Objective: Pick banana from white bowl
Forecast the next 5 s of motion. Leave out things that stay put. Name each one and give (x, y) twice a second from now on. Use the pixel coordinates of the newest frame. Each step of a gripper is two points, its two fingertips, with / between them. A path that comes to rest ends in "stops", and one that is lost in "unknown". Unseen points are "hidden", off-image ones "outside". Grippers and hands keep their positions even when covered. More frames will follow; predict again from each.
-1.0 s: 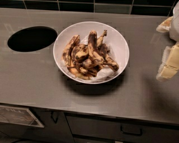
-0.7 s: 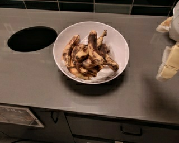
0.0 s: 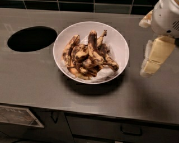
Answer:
robot gripper: (144, 75)/(141, 25) (135, 74)/(132, 24) (124, 73)/(124, 25) (111, 70)/(115, 27) (98, 68)/(107, 28) (93, 64)/(109, 29) (88, 59)/(109, 31) (88, 59)/(110, 32) (86, 60)/(108, 34) (81, 61)/(104, 36) (77, 63)/(100, 37)

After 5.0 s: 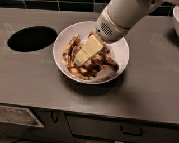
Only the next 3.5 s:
brown-spotted banana: (95, 49) (95, 49) (95, 49) (95, 50) (96, 50) (97, 45) (99, 40) (100, 37)
robot gripper: (77, 63)/(100, 37) (75, 65)/(99, 39) (74, 66)/(98, 41) (77, 65)/(97, 44) (88, 59)/(96, 50) (91, 53)/(98, 45) (94, 48)/(100, 40) (96, 45)/(102, 37)

